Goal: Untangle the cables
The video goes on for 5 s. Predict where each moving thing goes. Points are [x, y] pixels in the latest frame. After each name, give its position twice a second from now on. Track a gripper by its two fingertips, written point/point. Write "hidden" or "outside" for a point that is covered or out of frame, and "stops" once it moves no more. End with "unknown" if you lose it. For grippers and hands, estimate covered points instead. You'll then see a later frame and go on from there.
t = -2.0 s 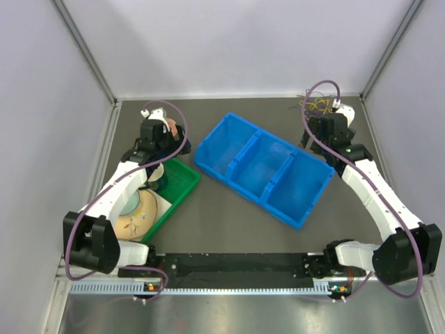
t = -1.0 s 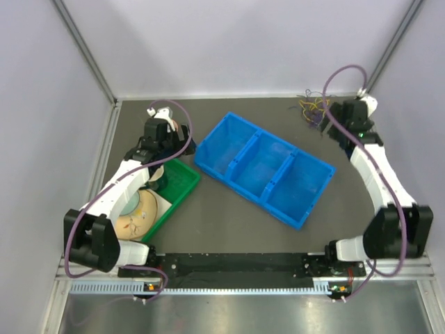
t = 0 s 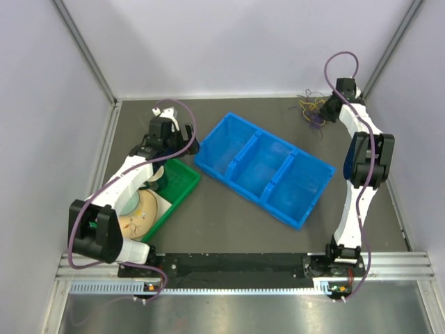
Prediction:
yellow cable: [312, 110] [312, 105] [322, 123] [324, 139] [321, 140] [318, 139] [318, 139] [318, 141] [325, 115] [338, 69] [328, 91]
thin brown cable: [311, 106] [313, 101] [325, 94] [322, 130] [320, 133] [317, 136] [317, 136] [317, 136] [322, 112] [331, 69] [320, 95]
thin purple cable: [315, 114] [316, 99] [323, 104] [325, 133] [321, 133] [317, 132] [315, 129] [314, 129] [321, 109] [333, 72] [325, 96]
short purple cable: [316, 117] [314, 104] [318, 118] [327, 139] [325, 138] [323, 137] [323, 137] [323, 137] [328, 117] [337, 79] [328, 102]
robot's left gripper: [178, 151]/[199, 147] [185, 146]/[205, 142] [199, 141]/[218, 139] [220, 124]/[239, 124] [261, 118]/[277, 120] [262, 115]/[278, 117] [257, 118]/[274, 121] [254, 115]/[272, 119] [252, 119]/[270, 122] [251, 114]/[269, 117] [252, 112]/[270, 115]
robot's right gripper: [320, 116]/[320, 116] [331, 70]/[331, 70] [346, 36]/[346, 36] [315, 100]/[315, 100] [307, 94]/[307, 94] [302, 85]/[313, 98] [314, 108]/[328, 116] [312, 126]/[321, 131] [312, 122]/[312, 122] [338, 39]/[338, 39] [319, 114]/[319, 114]

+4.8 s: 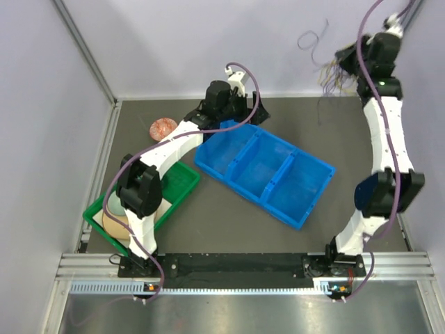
yellow cable: [337, 74] [318, 110] [314, 108] [310, 111] [306, 117] [303, 118] [300, 113] [299, 107] [296, 93] [273, 64] [254, 47]
thin brown cable: [328, 71] [311, 123] [308, 123] [307, 125] [307, 127] [306, 129] [304, 127] [302, 125] [301, 120] [300, 117] [303, 126]
thin purple cable: [332, 74] [315, 123] [312, 123] [309, 124] [305, 128] [300, 129] [298, 126] [300, 124] [307, 120] [314, 119] [317, 131]
short purple cable: [334, 79] [321, 130] [317, 129] [314, 129] [311, 132] [308, 133] [306, 131] [306, 130] [310, 127] [315, 128] [321, 134]
robot's left gripper: [251, 112]/[269, 115] [261, 103]/[278, 107] [283, 106]/[297, 110] [297, 98]/[311, 101] [303, 105]/[308, 106] [301, 106]/[301, 106] [301, 100]/[301, 100] [298, 98]/[298, 98] [279, 64]/[279, 64] [247, 22]/[247, 22] [235, 9]/[235, 9]
robot's right gripper: [338, 54]/[338, 54] [319, 90]/[319, 90] [314, 86]/[314, 86] [309, 88]/[309, 89] [304, 94]/[304, 94] [301, 89]/[313, 106] [306, 112]/[320, 123] [303, 114]/[303, 114] [328, 123]/[328, 123] [330, 131]/[330, 131] [343, 139]/[343, 139]

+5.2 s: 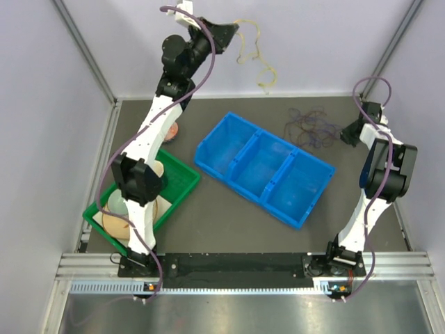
yellow cable: [255, 54] [236, 119] [227, 138] [222, 139] [216, 149] [216, 150] [217, 151] [225, 148] [228, 151] stops
robot's left gripper: [236, 25]/[236, 25] [227, 87]/[227, 87] [219, 118]/[232, 116] [230, 97]/[251, 100] [201, 113]/[224, 110] [194, 140]/[210, 138] [197, 142]/[209, 140] [206, 140]/[206, 140] [227, 143]/[227, 143] [227, 139]/[237, 140] [219, 119]/[239, 122]
robot's right gripper: [343, 139]/[343, 139] [339, 138]/[339, 138] [337, 136]/[340, 139] [342, 117]/[352, 128] [323, 114]/[334, 124] [321, 115]/[332, 126] stops

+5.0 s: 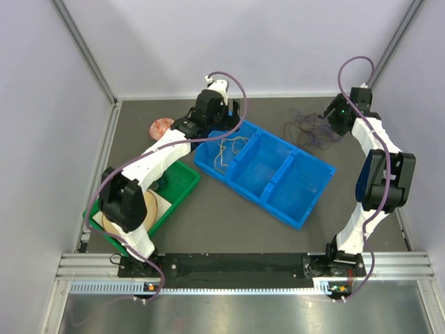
thin brown cable: [305, 127] [305, 127] [305, 126] [312, 107] [321, 88] [311, 128] [321, 99] [311, 119] [309, 118] stops
thin purple cable: [318, 129] [318, 129] [318, 129] [317, 116] [315, 102] [315, 132] [320, 119] [317, 130] stops
short purple cable: [323, 134] [323, 134] [323, 134] [320, 122] [315, 108] [321, 137] [322, 125] [322, 134] stops
robot's left gripper: [219, 119]/[239, 121] [226, 118]/[246, 119] [229, 120]/[249, 122] [231, 121]/[250, 123] [232, 117]/[251, 119] [239, 116]/[257, 118] [260, 98]/[278, 102] [281, 92]/[296, 99] [293, 94]/[303, 102] [299, 91]/[310, 102] [299, 97]/[310, 105]
robot's right gripper: [319, 116]/[331, 127] [313, 108]/[323, 117] [310, 114]/[310, 114] [325, 65]/[325, 65] [350, 23]/[350, 23] [319, 102]/[319, 102] [340, 44]/[340, 44] [316, 85]/[316, 85] [310, 87]/[310, 87] stops

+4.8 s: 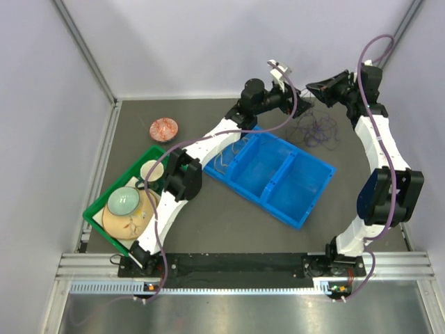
thin brown cable: [308, 118] [307, 118] [306, 116] [305, 115] [302, 109] [300, 109] [300, 109] [295, 103] [290, 97] [286, 94] [284, 103]
thin purple cable: [317, 130] [317, 130] [317, 131] [316, 131] [314, 133] [313, 134] [314, 133] [319, 129] [324, 124] [326, 122] [308, 129]
short purple cable: [322, 134] [322, 134] [322, 134] [322, 134] [320, 136] [319, 137] [319, 137] [326, 139] [334, 140] [341, 142] [341, 142]
robot's left gripper: [301, 92]/[313, 104] [299, 97]/[309, 104] [303, 100]/[303, 100] [296, 100]/[296, 100] [296, 86]/[296, 86] [296, 87]/[296, 87] [295, 87]/[295, 87] [272, 74]/[272, 74] [241, 59]/[241, 59] [247, 65]/[247, 65] [272, 74]/[272, 74]
robot's right gripper: [307, 86]/[307, 86] [306, 86]/[306, 87] [304, 79]/[308, 93] [317, 96]/[325, 115] [321, 128]/[331, 139] [312, 127]/[319, 134] [320, 124]/[320, 124] [361, 102]/[361, 102] [388, 81]/[388, 81] [381, 108]/[381, 108] [344, 122]/[357, 134]

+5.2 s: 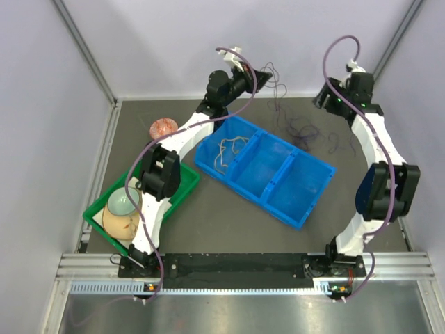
thin brown cable: [283, 106] [282, 106] [286, 104] [299, 90] [279, 87] [276, 94] [272, 100] [270, 94] [270, 93] [264, 87] [245, 67]
thin purple cable: [301, 132] [300, 133] [306, 127] [330, 108] [320, 102] [311, 114] [291, 123] [271, 118] [269, 116] [289, 114] [346, 113]
robot's left gripper: [270, 74]/[270, 74] [269, 72]/[269, 72] [268, 72]/[268, 72] [257, 69]/[257, 69] [232, 56]/[232, 56] [236, 59]/[236, 59] [259, 55]/[259, 55] [264, 42]/[264, 42] [265, 43]/[265, 43] [258, 47]/[258, 47] [216, 41]/[216, 41]
robot's right gripper: [316, 102]/[330, 107] [293, 117]/[305, 120] [291, 115]/[291, 115] [386, 73]/[386, 73] [410, 100]/[410, 100] [407, 107]/[407, 107] [341, 128]/[349, 136] [294, 103]/[310, 103] [269, 104]/[281, 103] [302, 94]/[302, 94] [412, 79]/[412, 79]

